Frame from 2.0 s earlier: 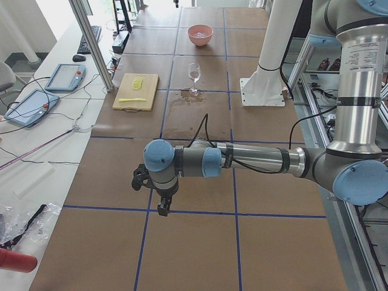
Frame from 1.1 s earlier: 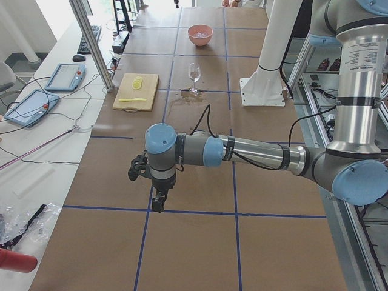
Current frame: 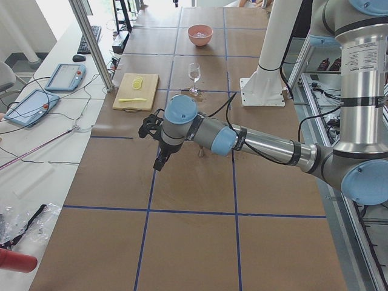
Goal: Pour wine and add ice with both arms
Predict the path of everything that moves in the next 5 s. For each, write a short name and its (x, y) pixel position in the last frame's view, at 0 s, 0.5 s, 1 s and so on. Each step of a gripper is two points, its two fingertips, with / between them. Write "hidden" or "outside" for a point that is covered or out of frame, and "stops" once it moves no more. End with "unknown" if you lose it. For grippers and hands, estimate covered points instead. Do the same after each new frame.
robot's left gripper: (160, 167)/(171, 149) (174, 155)/(181, 139) (199, 152)/(203, 138) (218, 156)/(219, 141) (220, 155)/(219, 141) (212, 153)/(211, 138) (205, 154)/(204, 140) (200, 156)/(199, 144) (198, 154)/(198, 143) (197, 153)/(196, 146) (196, 151)/(196, 145)

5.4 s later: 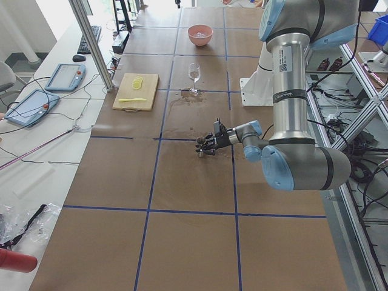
steel jigger: (201, 147) (200, 133) (199, 118) (198, 90) (196, 80) (194, 76) (193, 73) (192, 71) stops
robot's left gripper: (196, 151)/(196, 147) (195, 147)/(195, 144) (195, 122)/(195, 119) (194, 94)/(195, 91) (187, 72)/(189, 70) (187, 71)/(189, 70) (188, 76)/(190, 76) stops

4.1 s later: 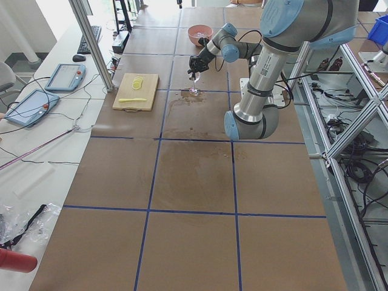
steel jigger: (193, 70) (192, 69) (192, 69) (191, 69) (190, 69) (189, 69) (190, 86) (192, 107) (194, 127) (194, 139) (195, 143)
robot's left gripper: (189, 74)/(191, 75) (189, 74)/(191, 76) (189, 74)/(192, 76) (189, 69)/(192, 71) (187, 65)/(190, 67) (183, 68)/(186, 69) (184, 84)/(187, 85) (186, 102)/(188, 102) (188, 130)/(190, 129) (188, 145)/(190, 142) (190, 146)/(191, 142)

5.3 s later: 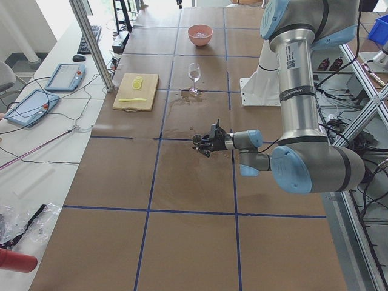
robot's left gripper: (193, 148)/(194, 144) (193, 147)/(193, 144) (195, 147)/(196, 144) (197, 149)/(198, 146) (197, 151)/(199, 144) (198, 152)/(201, 142) (201, 153)/(206, 141) (204, 156)/(209, 143) (209, 162)/(216, 150) (211, 176)/(218, 164) (207, 187)/(215, 174)

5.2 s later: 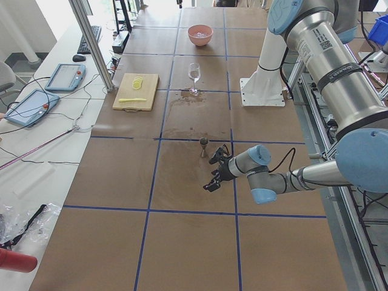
robot's left gripper: (204, 188)/(212, 174) (197, 183)/(206, 169) (192, 172)/(201, 156) (185, 154)/(193, 137) (185, 150)/(193, 133) (184, 149)/(193, 132) (181, 157)/(190, 140) (171, 175)/(180, 158) (148, 180)/(159, 163) (152, 178)/(162, 161) (152, 177)/(162, 160)
robot's right gripper: (182, 10)/(179, 6) (181, 10)/(179, 6) (181, 9)/(178, 5) (180, 7)/(177, 3) (181, 8)/(179, 4) (185, 9)/(182, 5) (190, 17)/(188, 12) (192, 21)/(190, 17) (194, 25)/(193, 20) (197, 32)/(197, 27) (198, 37)/(199, 32)

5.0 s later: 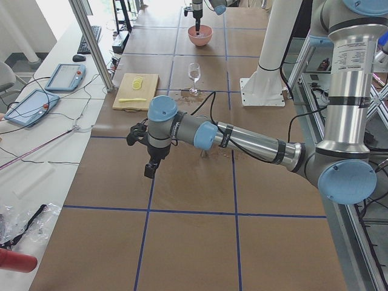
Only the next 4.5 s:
clear ice cube: (199, 35) (199, 35) (197, 34) (191, 32) (190, 36) (192, 48) (195, 60) (195, 67) (194, 71) (194, 75)
robot's right gripper: (198, 37)/(199, 32) (199, 38)/(200, 33) (199, 37)/(200, 36) (195, 32)/(195, 31) (188, 40)/(189, 40) (195, 59)/(197, 59) (195, 66)/(197, 65) (193, 65)/(195, 65) (190, 62)/(196, 62) (182, 43)/(189, 43)

